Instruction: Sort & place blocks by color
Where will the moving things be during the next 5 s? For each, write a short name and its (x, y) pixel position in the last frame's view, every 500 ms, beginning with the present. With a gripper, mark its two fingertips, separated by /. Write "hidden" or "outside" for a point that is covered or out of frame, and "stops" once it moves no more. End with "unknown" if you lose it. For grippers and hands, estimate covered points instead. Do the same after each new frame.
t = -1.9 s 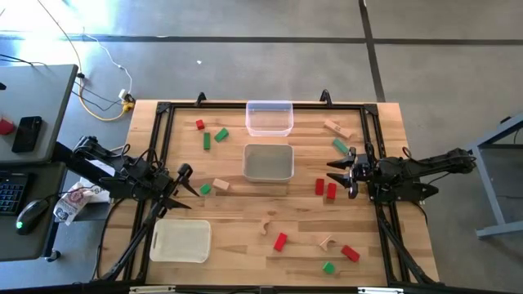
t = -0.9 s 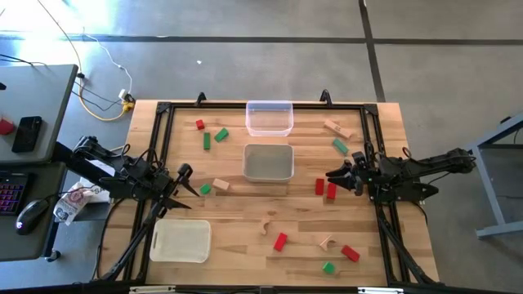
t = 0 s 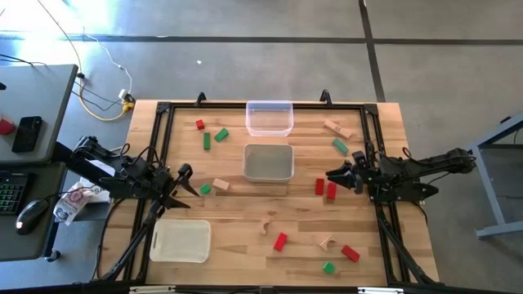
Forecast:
robot's left gripper: (198, 197)/(191, 208) (198, 197)/(191, 208) (198, 197)/(191, 207) (201, 191)/(195, 202) (204, 181)/(200, 192) (204, 178)/(201, 189) (204, 178)/(201, 189) (204, 178)/(201, 189) (204, 178)/(201, 189) (204, 176)/(202, 187) (204, 173)/(203, 184)
robot's right gripper: (327, 177)/(326, 174) (329, 163)/(328, 161) (338, 159)/(335, 154) (332, 157)/(334, 154) (322, 171)/(329, 170) (318, 177)/(327, 177) (318, 182)/(327, 182) (315, 182)/(324, 182) (316, 183)/(324, 182) (316, 182)/(321, 181) (304, 156)/(308, 155)

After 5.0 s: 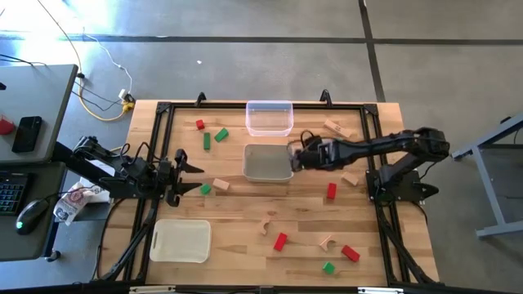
red rectangular block: hidden hidden (291, 99) (285, 103) (278, 114) (277, 118) stops
robot's left gripper: (204, 173)/(203, 184) (204, 170)/(203, 182) (202, 158)/(204, 169) (201, 156)/(204, 167) (198, 152)/(201, 163) (201, 150)/(205, 162) (215, 159)/(217, 170) (222, 167)/(222, 178) (224, 170)/(223, 183) (223, 175)/(221, 187) (221, 179)/(219, 191)
robot's right gripper: (304, 156)/(308, 155) (294, 120)/(299, 119) (288, 99)/(292, 98) (280, 101)/(285, 99) (273, 114)/(277, 111) (273, 115)/(278, 112) (271, 115)/(277, 112) (268, 114)/(275, 110) (267, 123)/(272, 118) (264, 132)/(270, 126) (267, 136)/(273, 131)

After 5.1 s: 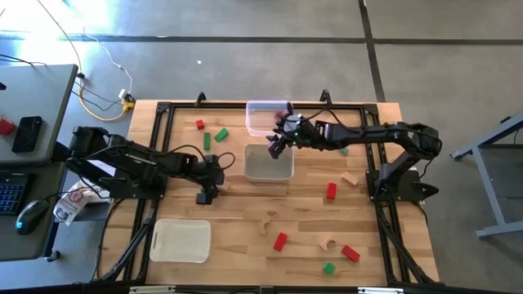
natural wood block: (221, 185) (221, 185) (223, 185) hidden hidden (193, 217) hidden hidden hidden hidden hidden
robot's left gripper: (221, 179)/(219, 191) (221, 182)/(221, 187) (222, 182)/(222, 187) (220, 184)/(219, 189) (206, 194)/(205, 200) (192, 212)/(191, 218) (185, 224)/(185, 231) (183, 234)/(182, 241) (181, 233)/(181, 242) (181, 232)/(180, 243) (189, 223)/(188, 234)
robot's right gripper: (267, 138)/(272, 132) (264, 149)/(269, 143) (271, 157)/(276, 150) (278, 161)/(283, 154) (288, 154)/(294, 148) (293, 145)/(300, 139) (298, 138)/(305, 133) (303, 138)/(310, 133) (310, 141)/(317, 136) (318, 138)/(325, 133) (323, 144)/(330, 138)

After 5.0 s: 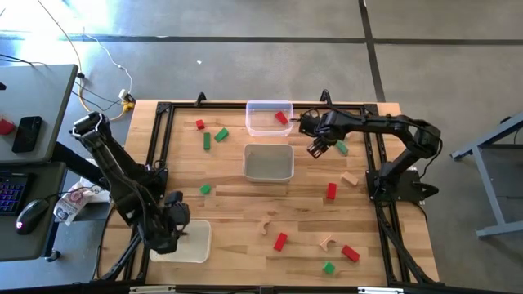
long green block: (340, 146) (340, 146) (340, 146) (340, 146) (340, 146) (340, 146) (340, 146) (338, 145) (323, 144) (305, 143) (292, 147)
robot's left gripper: (190, 221)/(189, 232) (202, 190)/(204, 202) (207, 177)/(210, 188) (208, 177)/(210, 189) (208, 177)/(210, 189) (208, 179)/(210, 190) (208, 179)/(210, 190) (209, 172)/(212, 183) (210, 164)/(215, 174) (208, 146)/(214, 154) (200, 129)/(209, 134)
robot's right gripper: (324, 144)/(331, 138) (335, 143)/(342, 138) (337, 144)/(344, 139) (335, 142)/(342, 137) (336, 146)/(342, 141) (338, 147)/(344, 142) (341, 146)/(343, 145) (337, 146)/(339, 144) (322, 143)/(325, 141) (301, 144)/(303, 142) (283, 145)/(285, 143)

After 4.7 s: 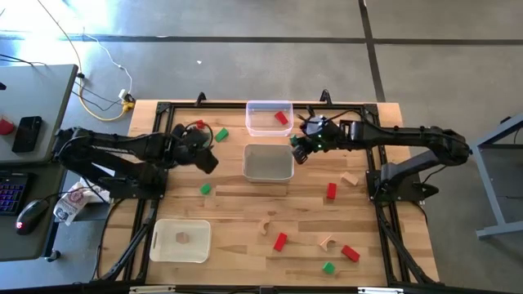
long green block: (297, 143) (289, 149) (281, 156) (272, 163) stops
short green block: (221, 135) (221, 135) (221, 135) (221, 135) (221, 135) (221, 135) (221, 135) (221, 135) (221, 135) (227, 139) (241, 147)
robot's left gripper: (205, 138)/(212, 145) (197, 122)/(206, 127) (197, 115)/(206, 119) (201, 122)/(209, 125) (202, 128)/(210, 133) (203, 134)/(211, 138) (203, 139)/(211, 142) (203, 143)/(210, 147) (207, 142)/(209, 144) (215, 142)/(217, 144) (237, 147)/(238, 150)
robot's right gripper: (292, 144)/(294, 142) (279, 150)/(280, 148) (270, 162)/(272, 159) (270, 166)/(271, 164) (269, 166)/(272, 161) (270, 165)/(272, 160) (271, 165)/(273, 160) (271, 166)/(274, 161) (271, 173)/(273, 168) (275, 181)/(277, 176) (292, 190)/(296, 185)

